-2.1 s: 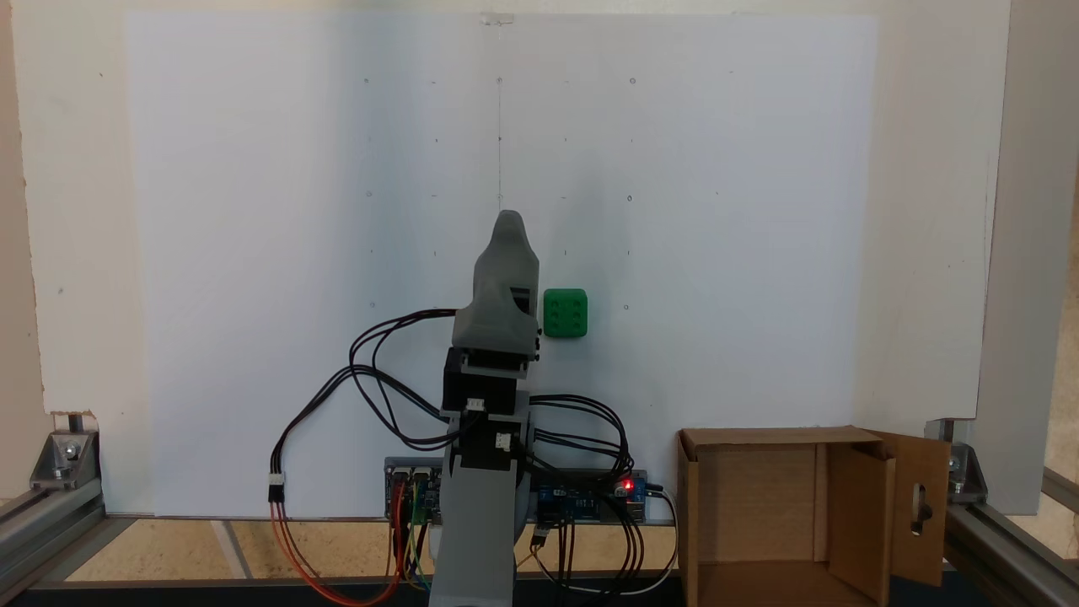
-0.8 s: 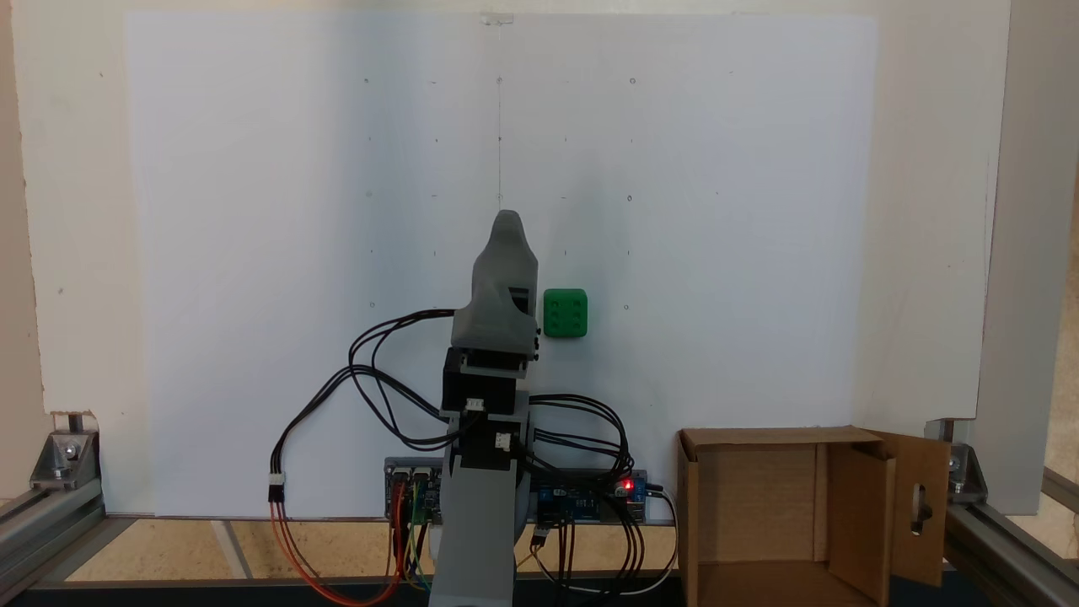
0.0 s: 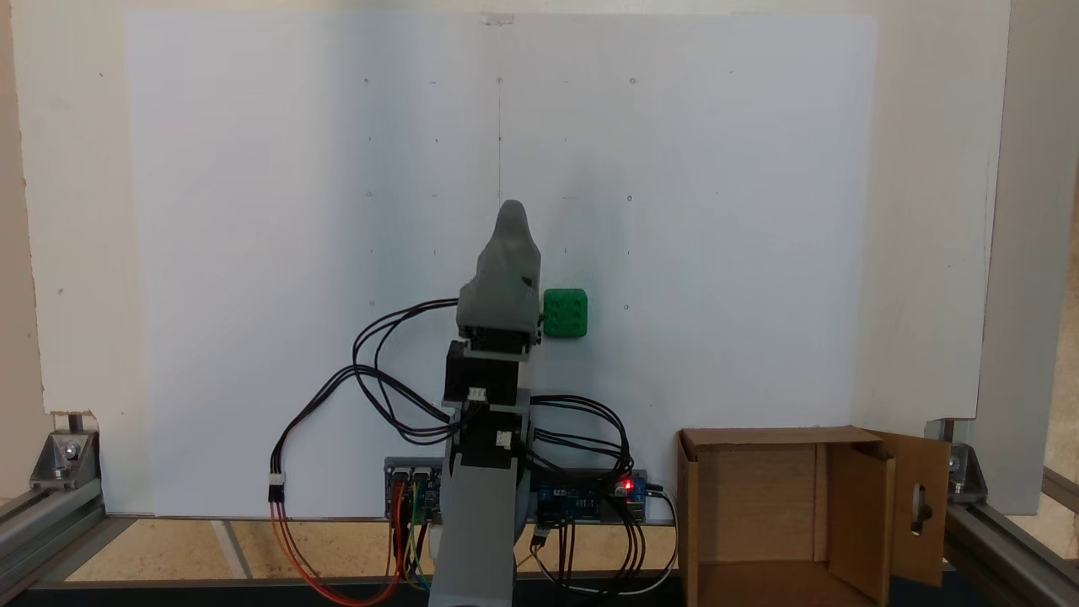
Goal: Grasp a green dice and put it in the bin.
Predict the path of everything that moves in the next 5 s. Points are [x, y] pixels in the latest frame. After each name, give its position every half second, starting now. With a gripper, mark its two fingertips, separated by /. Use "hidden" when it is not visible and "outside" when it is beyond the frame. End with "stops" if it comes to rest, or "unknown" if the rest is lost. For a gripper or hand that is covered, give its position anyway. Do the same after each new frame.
gripper: [492, 253]/[503, 221] [521, 145]/[525, 164] [582, 196]/[562, 249] [586, 321]/[547, 384] [567, 305]/[552, 377] [579, 272]/[567, 345] [566, 275]/[559, 345] [569, 270]/[562, 338] [558, 274]/[556, 341] [567, 262]/[565, 328] [566, 262]/[564, 328]

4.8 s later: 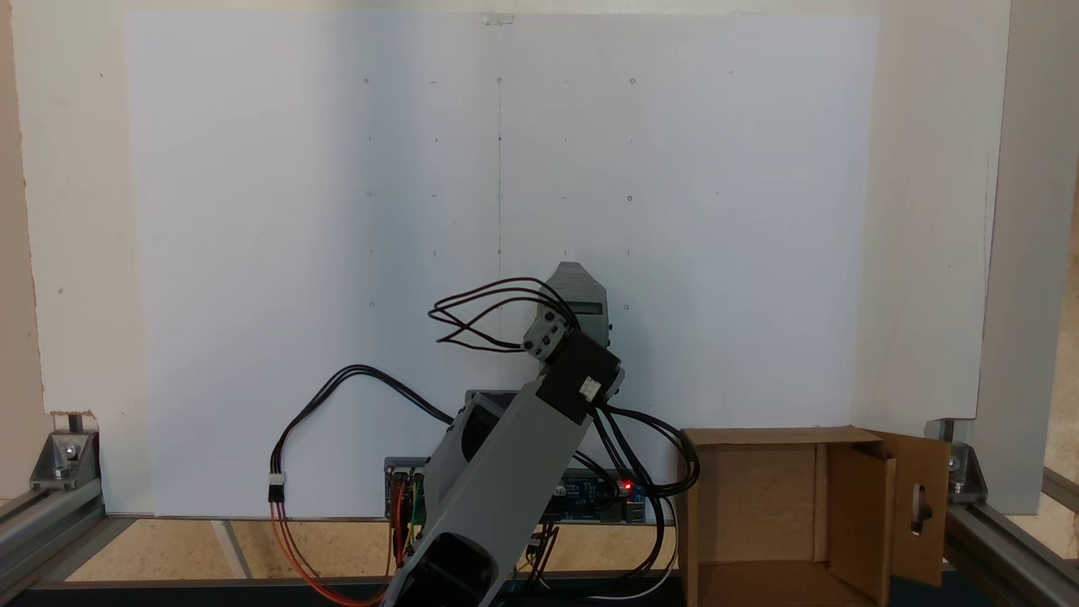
green dice: hidden hidden hidden hidden hidden hidden hidden hidden [693, 416] [783, 507] [793, 506]
gripper: [566, 262]/[564, 328] [565, 263]/[563, 328] [570, 257]/[568, 320] [569, 258]/[567, 320] [571, 255]/[569, 318] [571, 262]/[568, 318] [573, 280]/[572, 310] [648, 258]/[640, 293] [746, 404]/[715, 426] [846, 528]/[808, 531] [913, 526]/[829, 529]

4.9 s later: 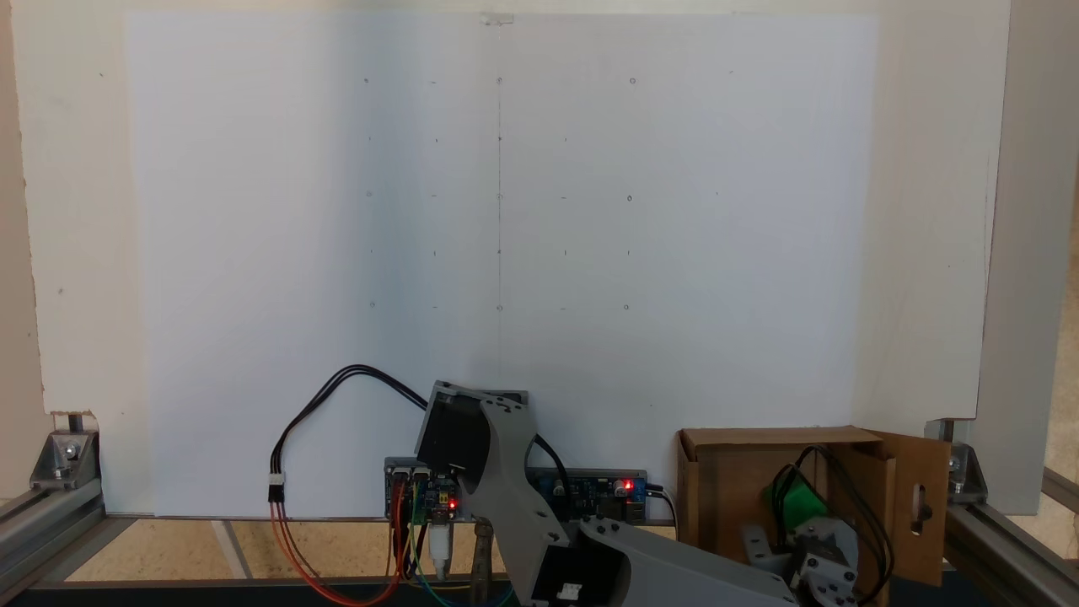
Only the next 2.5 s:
green dice: [799, 506] [771, 506] stops
gripper: [879, 531]/[803, 536] [788, 280]/[720, 317] [517, 164]/[518, 216] [508, 153]/[514, 186] [502, 187]/[511, 189] [491, 257]/[502, 230]

